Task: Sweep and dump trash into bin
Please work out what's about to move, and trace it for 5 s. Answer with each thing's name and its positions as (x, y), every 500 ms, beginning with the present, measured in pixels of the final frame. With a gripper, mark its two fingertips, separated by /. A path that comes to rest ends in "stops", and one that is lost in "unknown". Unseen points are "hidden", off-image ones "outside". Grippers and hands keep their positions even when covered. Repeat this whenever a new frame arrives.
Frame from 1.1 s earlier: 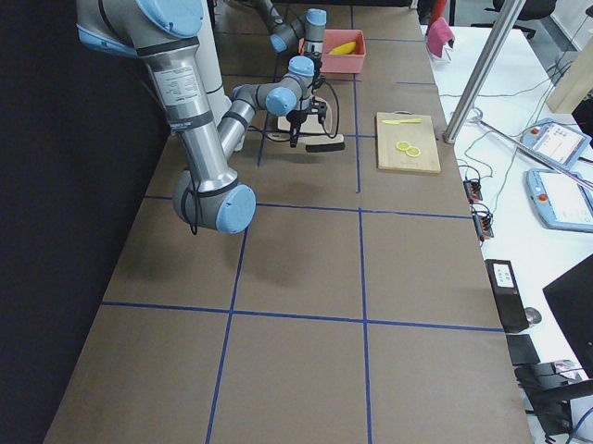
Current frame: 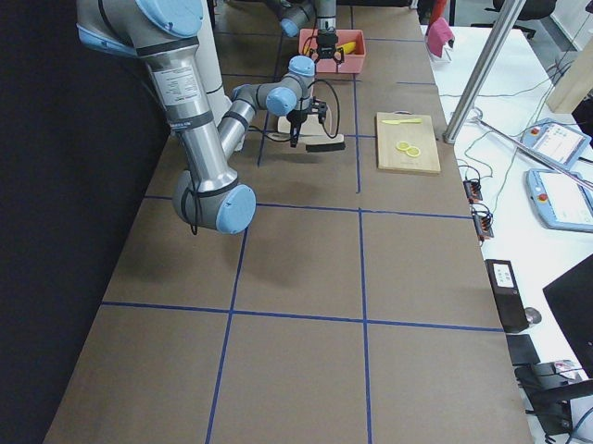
beige hand brush with black bristles: (311, 142) (315, 146) (323, 158) (329, 177) (329, 203) (326, 228) (313, 251) (301, 273) (297, 275) (296, 270) (295, 266)
robot's left gripper: (335, 76)/(316, 77) (353, 48)/(335, 51) (358, 14)/(346, 19) outside outside outside outside stops
robot's right gripper: (293, 142)/(293, 146) (296, 146)/(296, 151) (304, 160)/(304, 165) (310, 178)/(310, 183) (310, 207)/(311, 213) (305, 227)/(307, 234) (287, 247)/(288, 254) (279, 274)/(280, 282) (280, 271)/(279, 278) (278, 268)/(277, 275) (283, 255)/(283, 277)

